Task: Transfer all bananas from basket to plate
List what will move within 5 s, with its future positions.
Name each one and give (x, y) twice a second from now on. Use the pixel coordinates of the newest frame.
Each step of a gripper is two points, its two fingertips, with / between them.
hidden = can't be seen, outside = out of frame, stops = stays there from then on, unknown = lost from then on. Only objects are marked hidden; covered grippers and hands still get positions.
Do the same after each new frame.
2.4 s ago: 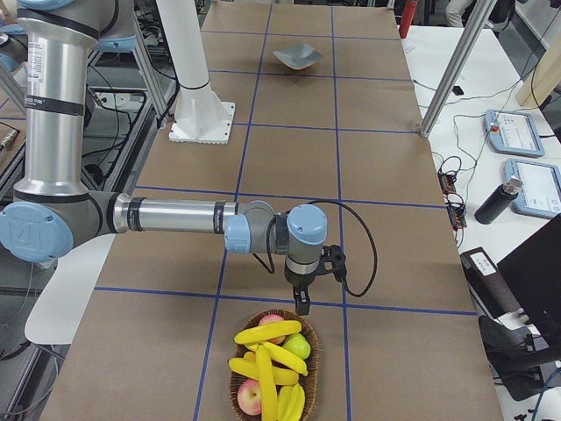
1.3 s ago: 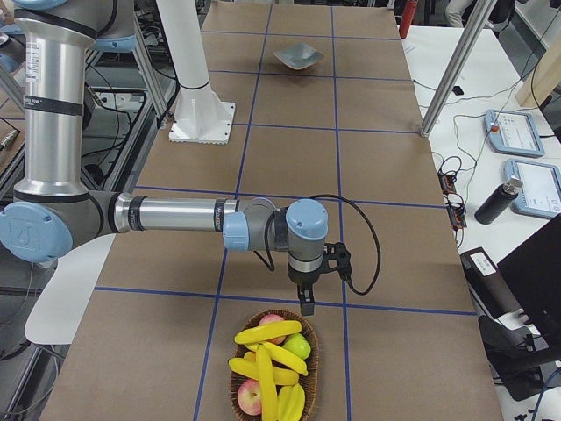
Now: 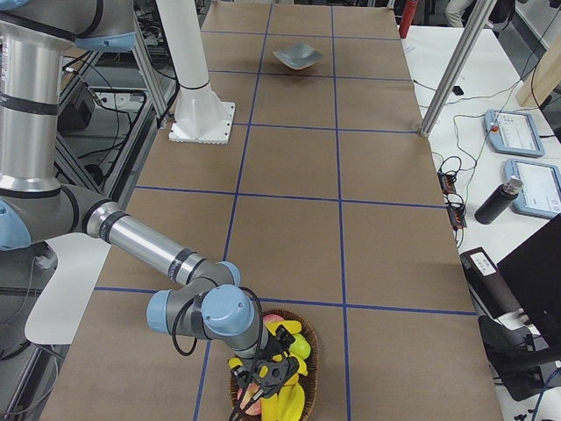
yellow curved banana: (266, 384) (266, 384) (266, 384) (269, 384) (275, 382) (280, 377) (306, 349) (336, 312) (363, 249) (362, 195) (361, 141)
yellow starfruit: (291, 403) (291, 403) (291, 403) (294, 402) (299, 399) stops
robot's left gripper: outside/(308, 7) outside/(308, 7) outside/(309, 6) outside/(309, 6) outside/(309, 6) outside/(308, 6) (310, 0)/(306, 7) (310, 2)/(306, 8) outside/(321, 4) outside (342, 3)/(331, 7)
robot's right gripper: (285, 353)/(258, 380) (288, 361)/(259, 384) (285, 356)/(258, 380) (275, 360)/(248, 382) (274, 363)/(262, 374) (277, 358)/(265, 371) (287, 347)/(277, 362) (323, 290)/(316, 305) (350, 231)/(345, 245) (356, 170)/(352, 182) (352, 119)/(351, 130)

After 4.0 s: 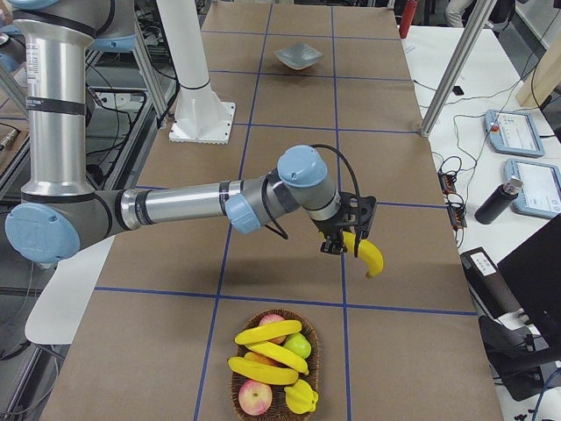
yellow curved banana: (363, 251) (362, 197) (361, 143) (355, 103) (344, 81) (333, 60) (327, 51) (321, 45) (320, 44) stops
robot's left gripper: outside/(320, 4) outside (342, 3)/(331, 7) (345, 11)/(338, 12) (339, 26)/(338, 23) (333, 44)/(337, 39) (328, 44)/(340, 37) (319, 49)/(332, 40) (314, 51)/(325, 44) (315, 51)/(321, 46) (315, 52)/(320, 48)
robot's right gripper: (349, 234)/(344, 248) (356, 172)/(352, 185) (352, 120)/(352, 132) (343, 94)/(343, 105) (332, 75)/(334, 85) (319, 56)/(322, 66) (313, 49)/(315, 59) (307, 44)/(310, 54) (306, 43)/(308, 53) (305, 42)/(308, 52) (300, 29)/(305, 50)

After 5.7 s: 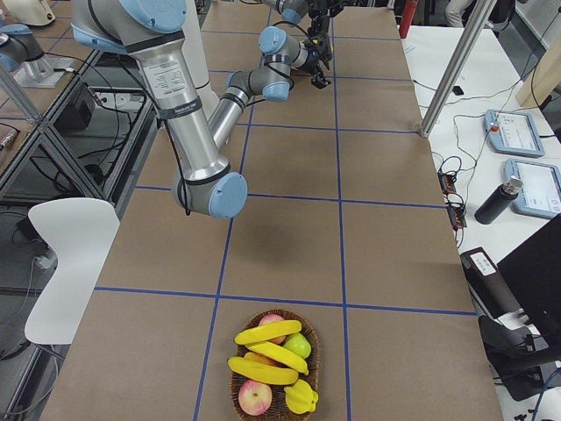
robot's left gripper: (315, 53)/(320, 50) (309, 54)/(312, 52) (308, 50)/(310, 49) (307, 50)/(309, 51) (305, 51)/(305, 53) (303, 50)/(301, 53) (305, 48)/(301, 51) stops
robot's right gripper: (325, 60)/(329, 83) (347, 107)/(347, 127) (354, 154)/(357, 175) (350, 208)/(359, 232) (339, 254)/(351, 282) (327, 284)/(339, 315) (316, 306)/(326, 340) (302, 327)/(302, 365) (305, 315)/(305, 350) (288, 310)/(292, 341) (282, 314)/(285, 337)

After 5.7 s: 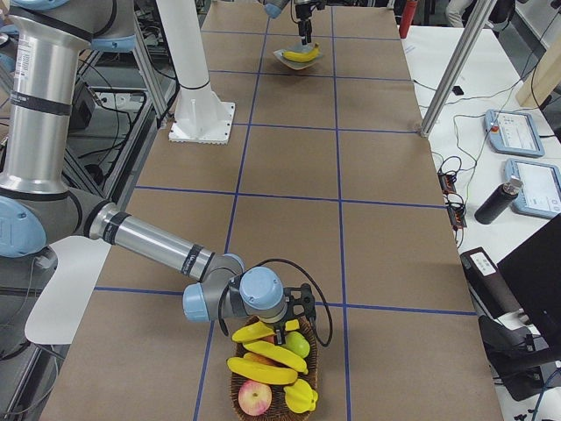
yellow banana: (266, 330) (290, 300) (314, 271) (338, 241) (348, 189) (345, 146) (338, 106) (331, 82) (324, 74) (318, 68) (316, 68)
robot's left gripper: (307, 46)/(303, 48) (307, 46)/(303, 48) (308, 47)/(304, 49) (318, 51)/(315, 50) (313, 71)/(308, 67) (307, 75)/(302, 68) (306, 72)/(300, 62) (301, 72)/(296, 61) (301, 72)/(296, 61) (300, 72)/(296, 63) (298, 72)/(296, 68)
robot's right gripper: (281, 318)/(283, 331) (290, 315)/(292, 329) (327, 288)/(329, 302) (356, 242)/(355, 255) (365, 184)/(361, 196) (366, 126)/(361, 136) (348, 91)/(344, 101) (335, 74)/(331, 85) (325, 65)/(323, 75) (321, 62)/(318, 72) (321, 56)/(318, 70)

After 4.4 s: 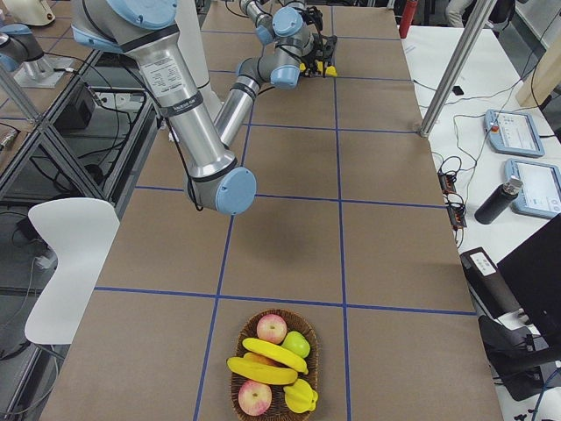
yellow banana: (318, 68) (316, 68) (314, 68) hidden hidden (308, 51) (306, 51) (302, 55) (299, 58) stops
robot's left gripper: (301, 72)/(296, 62) (298, 72)/(296, 67) (297, 74)/(295, 70) (296, 73)/(294, 71) (299, 68)/(296, 68) (300, 58)/(297, 59) (298, 54)/(294, 56) (298, 51)/(289, 55) stops
robot's right gripper: (321, 63)/(319, 73) (321, 58)/(318, 69) (326, 49)/(320, 74) (342, 80)/(335, 103) (350, 124)/(345, 145) (358, 163)/(357, 184) (363, 185)/(365, 207) (361, 207)/(365, 231) (340, 241)/(345, 269) (309, 297)/(311, 331) (270, 333)/(266, 370)

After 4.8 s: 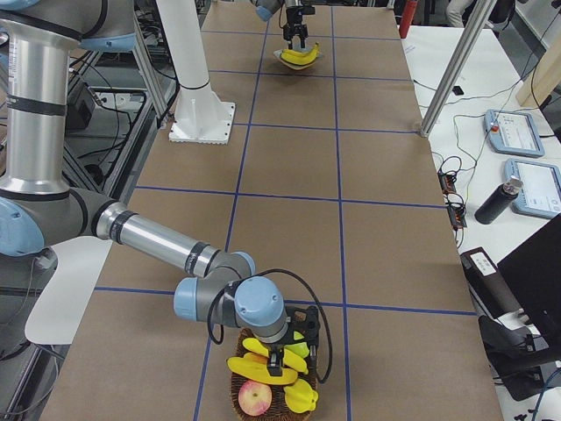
yellow banana: (263, 372) (263, 372) (263, 372) (263, 372) (263, 372) (270, 369) (278, 366) (297, 346) (328, 308) (358, 270) (379, 245)
robot's left gripper: (301, 51)/(289, 52) (302, 51)/(290, 52) (302, 50)/(290, 52) (302, 50)/(290, 51) (302, 50)/(290, 51) (302, 50)/(290, 51) (302, 50)/(290, 52) (302, 51)/(291, 52) (303, 52)/(291, 53) (311, 59)/(301, 58) (317, 64)/(311, 60)
robot's right gripper: (282, 327)/(281, 364) (248, 342)/(241, 378) (240, 355)/(230, 390) (251, 355)/(240, 386) (253, 354)/(243, 381) (254, 354)/(247, 376) (266, 353)/(262, 369) (279, 351)/(275, 366) (315, 337)/(313, 354) (354, 293)/(353, 308) (366, 215)/(367, 228)

